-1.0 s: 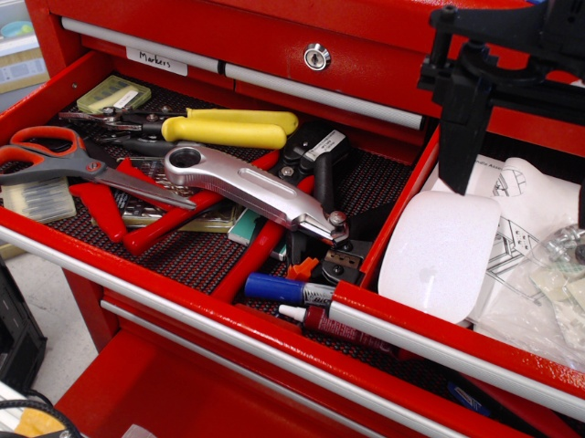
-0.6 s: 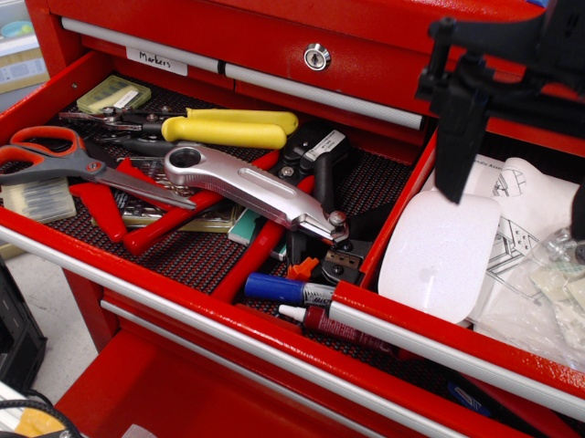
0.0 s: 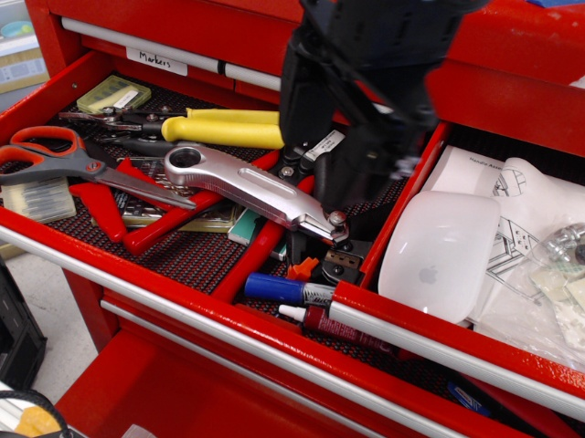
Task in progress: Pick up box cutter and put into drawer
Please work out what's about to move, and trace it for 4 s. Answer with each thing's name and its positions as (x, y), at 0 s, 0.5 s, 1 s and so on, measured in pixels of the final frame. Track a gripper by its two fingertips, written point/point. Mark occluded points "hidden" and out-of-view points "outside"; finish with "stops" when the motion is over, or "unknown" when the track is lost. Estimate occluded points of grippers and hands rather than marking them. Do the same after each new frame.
silver box cutter: (253, 190) (253, 190) (253, 190) (260, 182) (266, 172) (271, 162) (356, 105) (468, 212) (564, 276)
black robot gripper: (292, 152)/(333, 209) (288, 154)/(278, 188) (304, 165)/(259, 203) (306, 185)/(253, 222) (306, 177)/(281, 209) (306, 168)/(309, 196) (386, 114)/(410, 142) (483, 188)/(532, 231) (511, 188)/(567, 243)

